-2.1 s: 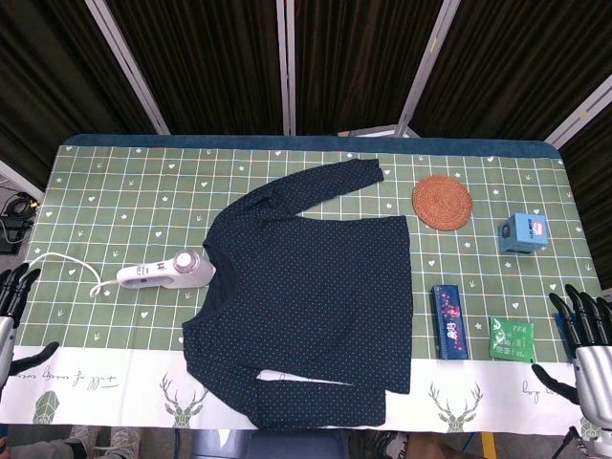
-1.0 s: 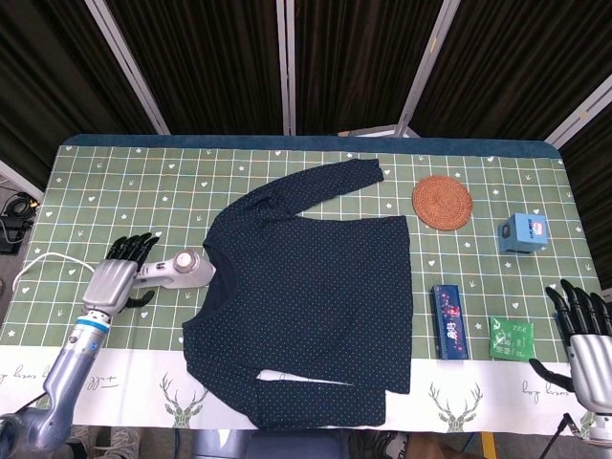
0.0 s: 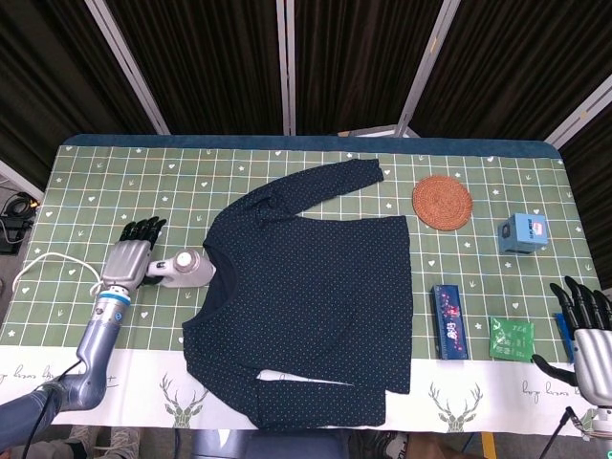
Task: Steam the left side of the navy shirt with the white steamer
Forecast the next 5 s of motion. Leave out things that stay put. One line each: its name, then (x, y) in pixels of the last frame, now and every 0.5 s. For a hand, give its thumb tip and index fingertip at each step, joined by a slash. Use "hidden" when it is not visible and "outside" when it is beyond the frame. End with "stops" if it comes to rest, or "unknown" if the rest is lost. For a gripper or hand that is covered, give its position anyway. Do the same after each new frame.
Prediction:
white handheld steamer: (169, 272) (165, 268) (169, 266) (197, 266) (247, 275) (274, 292) (287, 310) (288, 321) (272, 314) (250, 303) (260, 313)
left robot hand: (163, 277)/(165, 220) (158, 273)/(159, 215) (159, 272)/(159, 251) (183, 272)/(188, 251) (231, 279)/(243, 258) (260, 292)/(274, 273) (272, 308)/(289, 291) (273, 319)/(291, 301) (258, 312)/(276, 294) (236, 301)/(252, 282) (245, 312)/(262, 293)
right robot hand: (534, 356)/(551, 284) (533, 356)/(550, 283) (531, 356)/(548, 284) (531, 355)/(549, 284) (536, 354)/(555, 282) (542, 353)/(564, 281) stops

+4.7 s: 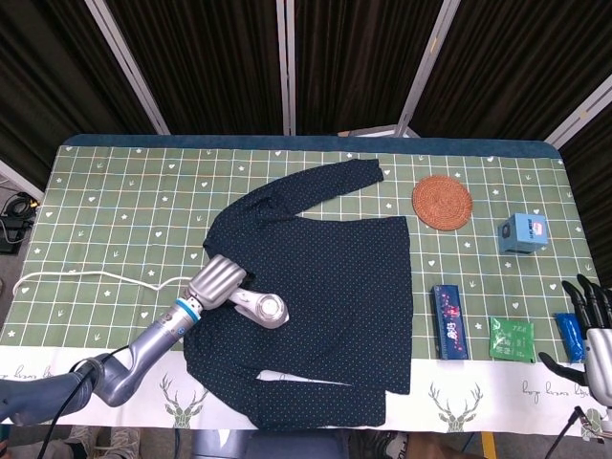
white handheld steamer: (249, 304) (267, 319) (289, 335) (278, 327) (254, 310) (258, 325) (261, 339) (244, 328) (232, 325) (239, 339) (237, 343)
left robot hand: (234, 303)/(251, 284) (251, 318)/(270, 299) (274, 332)/(293, 314) (263, 325)/(282, 306) (239, 309)/(257, 290) (242, 323)/(261, 305) (246, 336)/(266, 317) (229, 326)/(248, 308) (217, 325)/(235, 305) (223, 338)/(243, 319) (222, 341)/(242, 321)

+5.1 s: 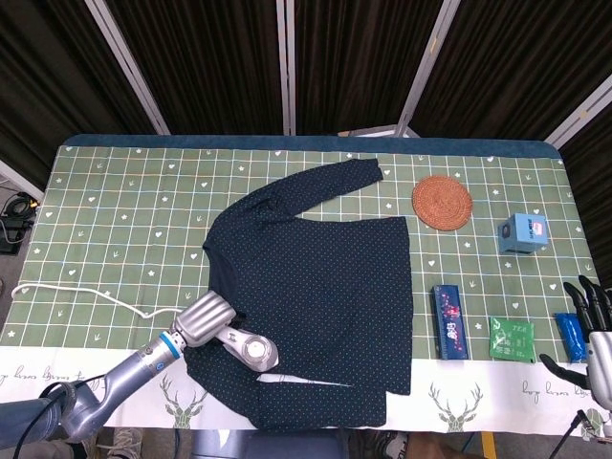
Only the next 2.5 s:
white handheld steamer: (236, 342) (219, 329) (199, 303) (178, 273) (170, 269) (169, 271)
left robot hand: (221, 340)/(241, 321) (204, 330)/(221, 309) (183, 307)/(196, 285) (164, 279)/(171, 257) (160, 278)/(169, 242) (163, 284)/(175, 226)

